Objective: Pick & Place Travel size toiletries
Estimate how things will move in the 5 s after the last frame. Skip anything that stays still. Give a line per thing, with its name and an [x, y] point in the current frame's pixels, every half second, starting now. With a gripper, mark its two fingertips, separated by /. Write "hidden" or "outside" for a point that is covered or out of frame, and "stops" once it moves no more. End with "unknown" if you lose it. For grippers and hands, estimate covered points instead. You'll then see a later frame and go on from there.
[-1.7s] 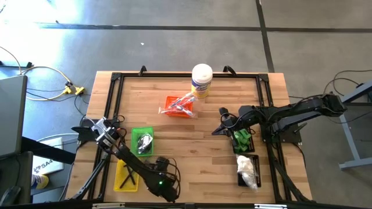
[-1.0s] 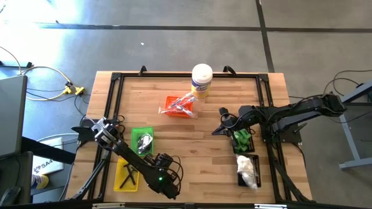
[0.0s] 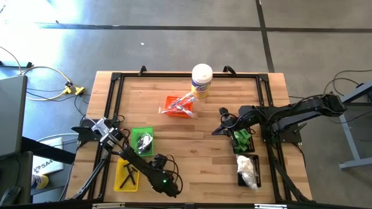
robot's left gripper: [153, 165]/[153, 165] [157, 163]/[157, 163] [164, 158]/[164, 158] [158, 154]/[158, 154] [172, 157]/[172, 157] [176, 162]/[176, 162] [176, 157]/[179, 163] [172, 159]/[177, 166] [162, 151]/[165, 159] [166, 150]/[170, 158] [184, 160]/[187, 170]

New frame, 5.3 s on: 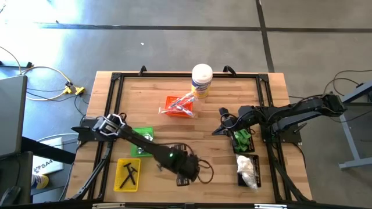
robot's left gripper: [186, 161]/[187, 171] [182, 164]/[182, 174] [186, 167]/[186, 177] [188, 165]/[187, 175] [174, 156]/[174, 166] [163, 153]/[165, 162] [168, 156]/[170, 164] [169, 156]/[171, 165] [171, 156]/[173, 164] [174, 155]/[176, 164] [174, 155]/[177, 163]

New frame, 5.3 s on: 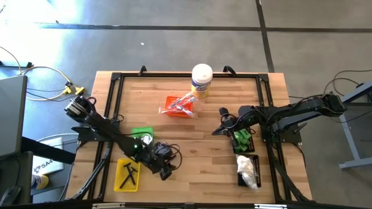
robot's left gripper: [173, 159]/[176, 167] [169, 155]/[173, 164] [168, 155]/[172, 163] [167, 155]/[171, 163] [167, 157]/[170, 163] [169, 160]/[170, 163] [169, 161]/[169, 162] [167, 161]/[168, 162] [160, 160]/[160, 160] [140, 172]/[140, 172] [127, 177]/[128, 177]

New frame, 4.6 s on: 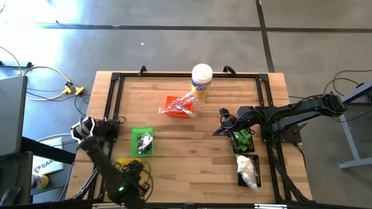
robot's left gripper: [134, 173]/[135, 174] [127, 175]/[129, 176] [124, 172]/[128, 175] [145, 168]/[146, 169] [160, 165]/[160, 165] [170, 138]/[170, 138] [181, 123]/[181, 123] [177, 122]/[177, 122] [182, 121]/[182, 121] [185, 128]/[185, 128] [184, 128]/[184, 128]
robot's right gripper: [213, 135]/[213, 135] [213, 135]/[213, 135] [213, 135]/[213, 135] [213, 135]/[213, 135] [213, 135]/[213, 135] [210, 127]/[210, 127] [210, 124]/[210, 124] [211, 124]/[211, 124] stops

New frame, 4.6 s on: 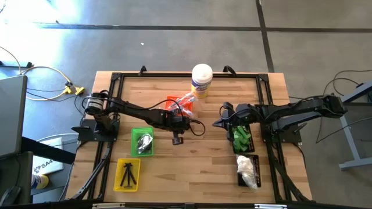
robot's left gripper: [183, 128]/[183, 128] [184, 128]/[184, 128] [183, 129]/[183, 129] [186, 129]/[186, 129] [189, 130]/[189, 130] [180, 128]/[180, 128] [170, 124]/[170, 124] [157, 122]/[157, 123] [146, 121]/[146, 121] [139, 119]/[139, 119] [144, 124]/[144, 124]

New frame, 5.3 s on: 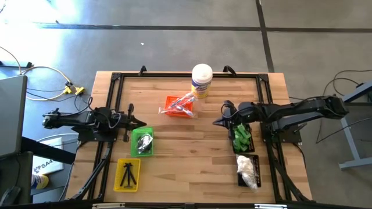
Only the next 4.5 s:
robot's right gripper: [213, 124]/[213, 124] [226, 110]/[226, 109] [233, 108]/[233, 108] [240, 108]/[240, 108] [240, 108]/[240, 108] [235, 111]/[235, 111] stops

